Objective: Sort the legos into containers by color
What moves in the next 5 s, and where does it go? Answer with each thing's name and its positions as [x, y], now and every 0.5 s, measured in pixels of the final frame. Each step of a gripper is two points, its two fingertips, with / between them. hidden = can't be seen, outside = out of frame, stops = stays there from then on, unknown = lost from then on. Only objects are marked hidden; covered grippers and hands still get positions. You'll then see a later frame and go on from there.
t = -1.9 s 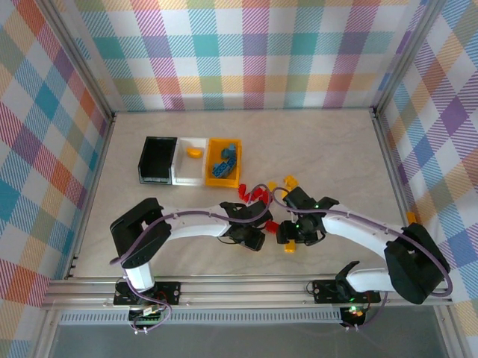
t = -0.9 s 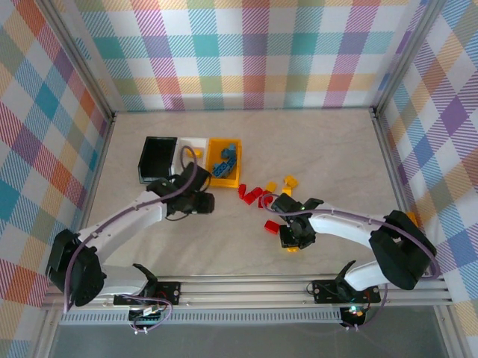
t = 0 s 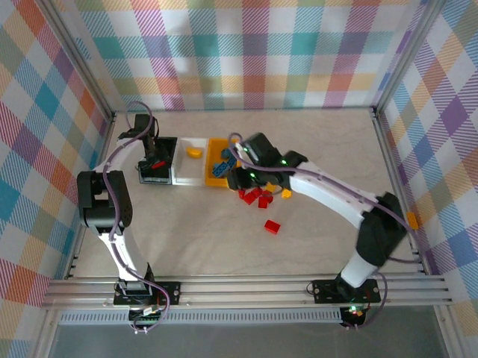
robot's left gripper: [151, 163]/[162, 158] [148, 161]/[166, 152] [139, 158]/[159, 146] [188, 178]/[210, 174] [232, 213]/[254, 219] [239, 215]/[261, 222] [239, 216]/[261, 222] [252, 225]/[274, 232] [264, 225]/[282, 232] [264, 226]/[276, 231] [224, 208]/[237, 210]
robot's right gripper: [230, 183]/[237, 182] [183, 155]/[189, 153] [180, 153]/[189, 151] [230, 163]/[246, 161] [279, 186]/[297, 189] [279, 184]/[291, 185] [285, 190]/[293, 191] [289, 188]/[296, 189] [291, 181]/[298, 182] [287, 179]/[294, 180] [247, 160]/[253, 160]

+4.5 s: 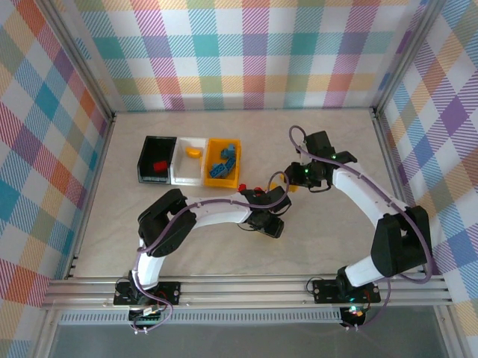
red lego brick: hidden hidden [177, 195] [155, 189] [155, 189] [155, 190] [154, 190] [153, 189] hidden hidden [164, 153]
yellow lego brick: [292, 186] hidden hidden [187, 159] [185, 164] [183, 169] stops
robot's left gripper: [264, 226]/[276, 231] [223, 207]/[236, 210] [156, 181]/[170, 176] [144, 183]/[163, 172] [145, 191]/[163, 182] [144, 198]/[162, 189] [144, 197]/[160, 189] [146, 193]/[157, 188] [144, 188]/[155, 182] [147, 157]/[158, 152] [151, 157]/[167, 150]
robot's right gripper: [287, 179]/[294, 180] [246, 160]/[252, 160] [193, 151]/[198, 151] [180, 149]/[190, 151] [189, 153]/[201, 154] [210, 161]/[222, 160] [218, 161]/[229, 161] [219, 164]/[230, 164] [216, 164]/[226, 164] [221, 171]/[232, 170] [260, 182]/[276, 183]

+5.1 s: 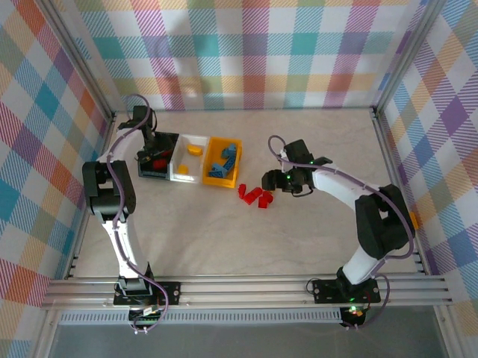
black bin: [158, 156] [158, 156] [158, 156] [160, 155] [170, 157] [190, 163] [199, 165] stops
white bin: [190, 159] [190, 159] [190, 159] [191, 158] [201, 157] [223, 160] [232, 161] stops
yellow bin: [223, 162] [223, 162] [223, 162] [224, 160] [235, 158] [256, 158] [264, 158] stops
red lego brick: [160, 164] [160, 164] hidden hidden [174, 168] [191, 172] [198, 174] stops
red lego brick: [164, 153] hidden hidden hidden hidden hidden hidden [200, 157] stops
red lego brick: [263, 202] [263, 204] [269, 207] [272, 211] [278, 224] [292, 251] [299, 266] [301, 272] [301, 275] stops
yellow lego brick: [183, 170] [183, 170] [183, 170] [184, 169] [194, 168] [216, 172] [225, 173] stops
rounded yellow lego piece: [195, 150] [195, 150] [195, 150] [195, 150] hidden hidden hidden [227, 153] stops
pile of blue lego bricks: [223, 162] [223, 162] [223, 162] [225, 160] [235, 157] [256, 157] [264, 157] stops
robot's left gripper: [151, 157]/[169, 149] [160, 160]/[179, 152] [172, 169]/[192, 163] [187, 165]/[206, 159] [214, 165]/[232, 162] [243, 169]/[261, 168] [233, 172]/[253, 171] [212, 212]/[233, 216] [209, 209]/[231, 212] stops
robot's right gripper: [264, 186]/[280, 188] [258, 196]/[274, 196] [260, 199]/[271, 199] [264, 206]/[275, 205] [266, 209]/[277, 209] [274, 211]/[280, 211] [275, 214]/[291, 214] [282, 256]/[306, 253] [288, 264]/[315, 265] [290, 268]/[314, 270] [291, 273]/[312, 275]

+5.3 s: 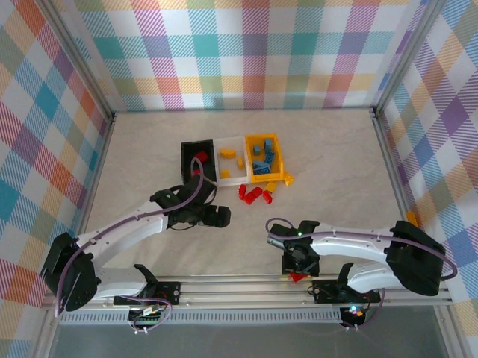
red lego brick: [298, 276] [271, 255] [242, 217] [213, 179] [204, 172] [201, 172] [201, 173] [201, 174] [201, 175] hidden hidden
small red lego piece: [267, 197] [267, 197] [267, 197] [267, 197] [267, 197] [267, 197] [261, 195] [231, 176] [207, 162] hidden hidden
robot's left gripper: [203, 215]/[225, 217] [195, 215]/[217, 216] [159, 209]/[185, 205] [163, 211]/[188, 207] [194, 211]/[216, 211] [203, 210]/[224, 210] [202, 210]/[224, 210] [178, 199]/[202, 195] [168, 203]/[193, 197] [199, 205]/[222, 205] [230, 190]/[246, 192]
robot's right gripper: [289, 272]/[306, 273] [265, 251]/[280, 250] [214, 182]/[228, 180] [197, 160]/[214, 158] [243, 188]/[262, 183] [260, 201]/[276, 197] [264, 197]/[268, 196] [235, 174]/[239, 174] [198, 156]/[206, 155] [233, 171]/[245, 170] [266, 194]/[280, 194]

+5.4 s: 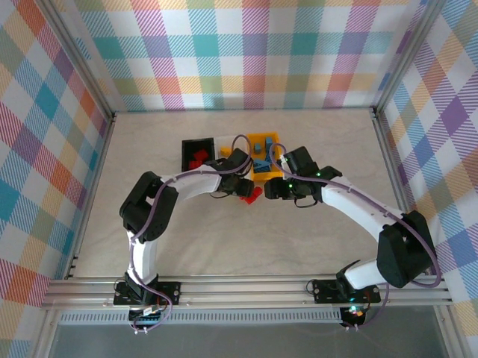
narrow red lego piece: [242, 192] [241, 194] [227, 185] hidden hidden hidden hidden hidden hidden hidden hidden
square red lego brick: [249, 198] [249, 198] [249, 198] [249, 198] [249, 198] [249, 198] [249, 198] [255, 198] [257, 205] [246, 219] hidden
robot's left gripper: [235, 188]/[248, 191] [239, 187]/[245, 188] [228, 184]/[233, 185] [190, 161]/[196, 160] [188, 159]/[201, 157] [205, 167]/[222, 167] [234, 191]/[248, 195] [243, 190]/[256, 194] [250, 194]/[261, 198] [226, 212]/[242, 217] [228, 212]/[246, 217]
robot's right gripper: [268, 192]/[281, 191] [268, 193]/[282, 193] [269, 198]/[284, 197] [264, 192]/[282, 192] [260, 182]/[278, 183] [266, 186]/[284, 188] [274, 191]/[292, 193] [273, 195]/[291, 197] [271, 191]/[289, 193] [270, 188]/[287, 189] [270, 184]/[282, 184]

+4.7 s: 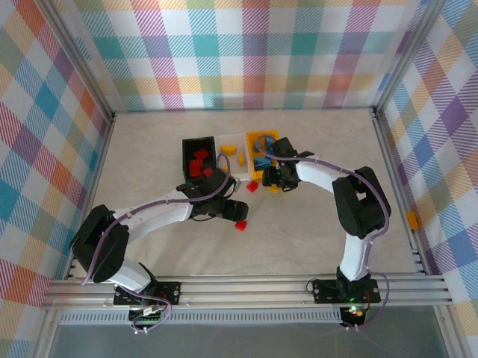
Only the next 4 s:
yellow lego brick: [274, 188] [277, 188] [281, 192] [279, 189] hidden [231, 159] [227, 161] stops
robot's left gripper: [226, 208]/[243, 213] [230, 218]/[248, 224] [237, 220]/[254, 227] [236, 223]/[245, 228] [228, 223]/[235, 226] [198, 191]/[206, 191] [197, 158]/[205, 157] [189, 155]/[205, 153] [192, 166]/[211, 164]
robot's right gripper: [268, 182]/[283, 183] [273, 185]/[281, 185] [276, 189]/[283, 189] [273, 186]/[280, 187] [248, 164]/[254, 165] [226, 152]/[236, 153] [254, 163]/[271, 163] [276, 187]/[295, 188] [281, 179]/[300, 177]

